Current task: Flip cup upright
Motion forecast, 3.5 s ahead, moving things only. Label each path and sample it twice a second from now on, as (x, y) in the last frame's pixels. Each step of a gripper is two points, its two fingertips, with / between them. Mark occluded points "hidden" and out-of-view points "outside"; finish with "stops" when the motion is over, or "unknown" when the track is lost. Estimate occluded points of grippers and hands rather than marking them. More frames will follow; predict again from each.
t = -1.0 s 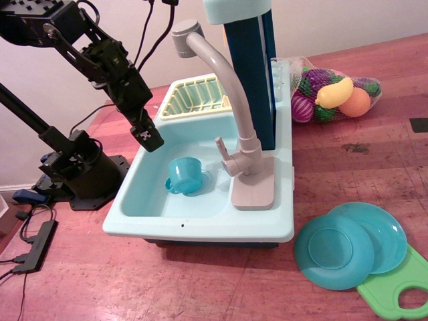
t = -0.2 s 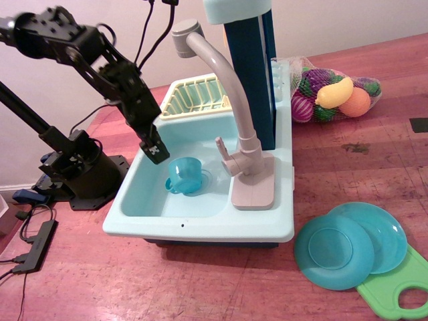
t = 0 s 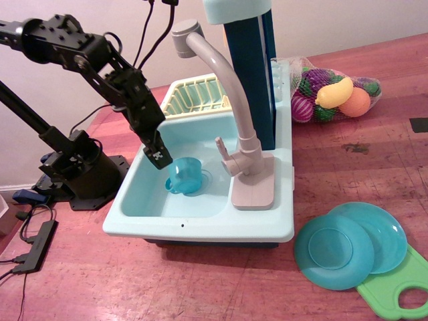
blue plastic cup: (185, 176) (185, 176) (179, 173) (175, 173) (169, 173) (167, 176) stops
black robot gripper: (166, 165)/(168, 156) (171, 175)/(173, 164) (175, 184)/(176, 169) (175, 184)/(177, 170) (170, 183)/(173, 170) (166, 186)/(168, 173) (165, 178)/(167, 167) (163, 167)/(166, 156)

